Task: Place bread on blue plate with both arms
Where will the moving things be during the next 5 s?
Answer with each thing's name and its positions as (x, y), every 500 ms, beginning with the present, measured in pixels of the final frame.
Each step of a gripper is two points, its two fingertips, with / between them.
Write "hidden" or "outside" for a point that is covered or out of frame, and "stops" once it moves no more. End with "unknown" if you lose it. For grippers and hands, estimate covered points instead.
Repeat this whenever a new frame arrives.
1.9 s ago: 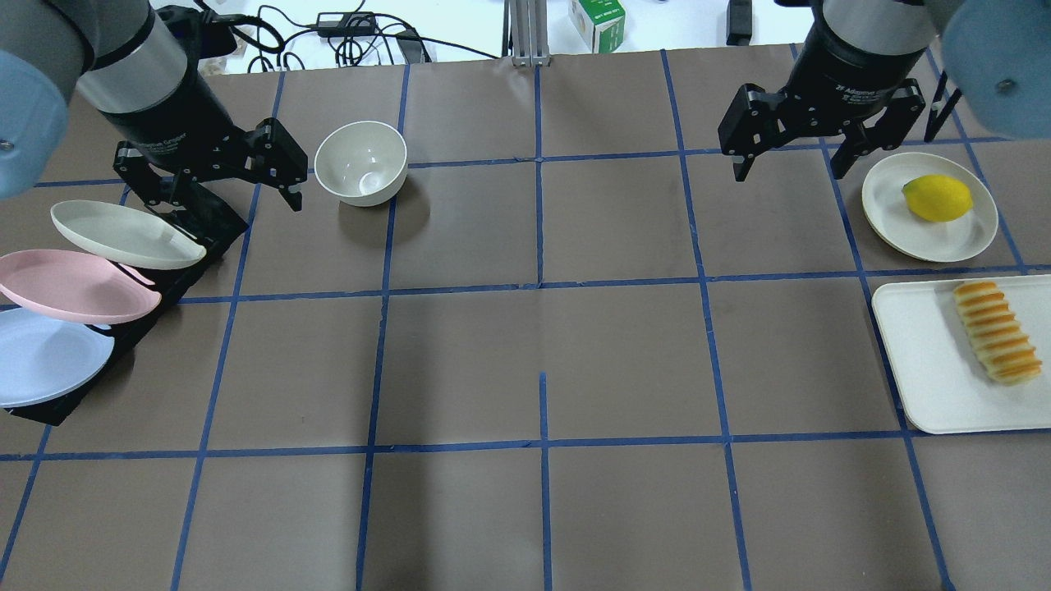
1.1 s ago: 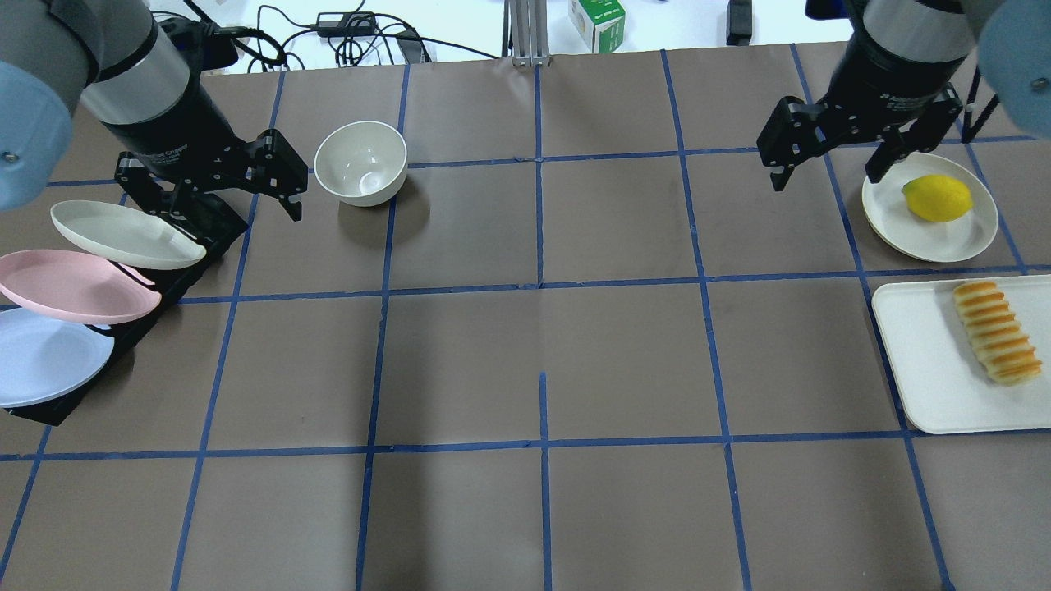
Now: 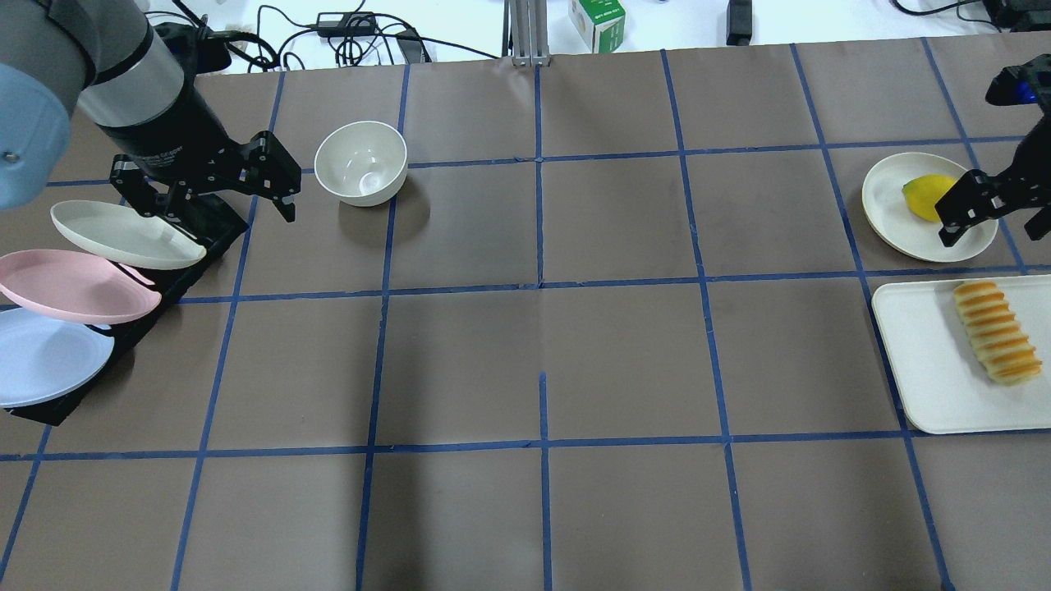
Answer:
robot's left gripper: (205, 233)/(288, 219) (162, 231)/(245, 211) (17, 255)/(99, 226) outside outside outside outside outside outside outside outside
robot's right gripper: (947, 239)/(1027, 233) (975, 255)/outside (1009, 272)/outside (1016, 300)/outside (1008, 327)/outside (973, 308)/(1035, 300) (980, 314)/(1043, 305) (975, 320)/(1037, 310) (973, 333)/(1034, 323) (966, 339)/(1026, 330) (965, 341)/(1023, 332)

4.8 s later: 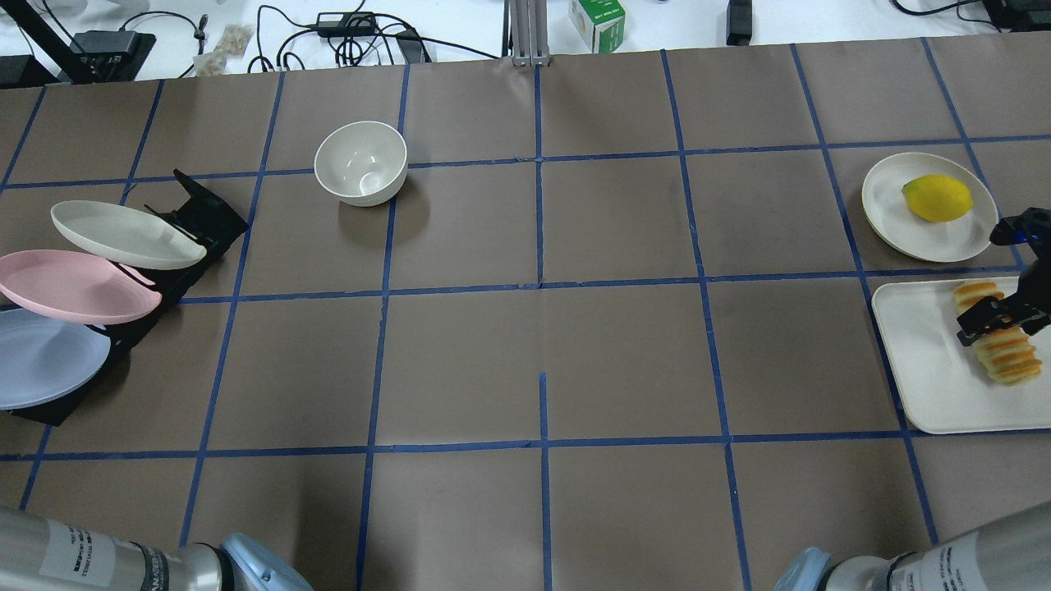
blue plate: (34, 358) hidden hidden hidden hidden (101, 209) (340, 154) (484, 199) (540, 244) (555, 271) (557, 286)
ridged golden bread: (997, 332) (1000, 330) (1003, 329) (1008, 326) (1017, 318) (1024, 314) (1025, 308) (1008, 309) (958, 303) (872, 289) (777, 271)
robot's left gripper: outside outside outside outside outside (21, 162)/(21, 162) (282, 162)/(282, 162) (425, 211)/(425, 211) (482, 250)/(482, 250) (496, 279)/(496, 279) (497, 287)/(497, 287)
robot's right gripper: (965, 340)/(1024, 331) (971, 344)/(1024, 335) (989, 344)/(1007, 341) (1006, 335)/(1016, 334) (1016, 330)/(1026, 328) (1029, 323)/(1037, 322) (1026, 318)/(1035, 317) (1005, 319)/(1013, 318) (964, 317)/(973, 317) (879, 302)/(887, 302) (775, 282)/(784, 282)

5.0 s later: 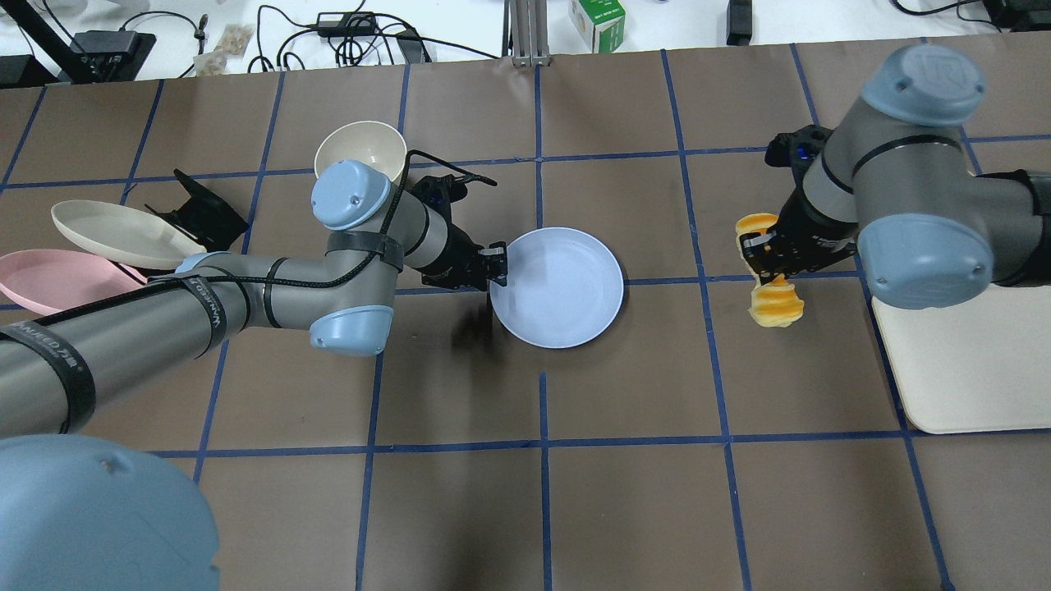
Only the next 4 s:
ridged golden bread: (768, 269) (682, 268) (598, 268) (560, 283) (560, 291) (568, 295) stops
robot's left gripper: (493, 287)/(499, 285) (449, 260)/(499, 248) (352, 213)/(415, 200) (255, 192)/(333, 179) (239, 198)/(321, 184) (235, 208)/(317, 195) (232, 215)/(315, 207) (222, 218)/(304, 212) (203, 221)/(287, 216)
robot's right gripper: (767, 283)/(775, 283) (688, 289)/(696, 289) (591, 279)/(599, 280) (551, 299)/(558, 299) (543, 295)/(564, 297) (535, 255)/(596, 263) (578, 201)/(650, 209) (704, 159)/(790, 159) (721, 154)/(808, 155)

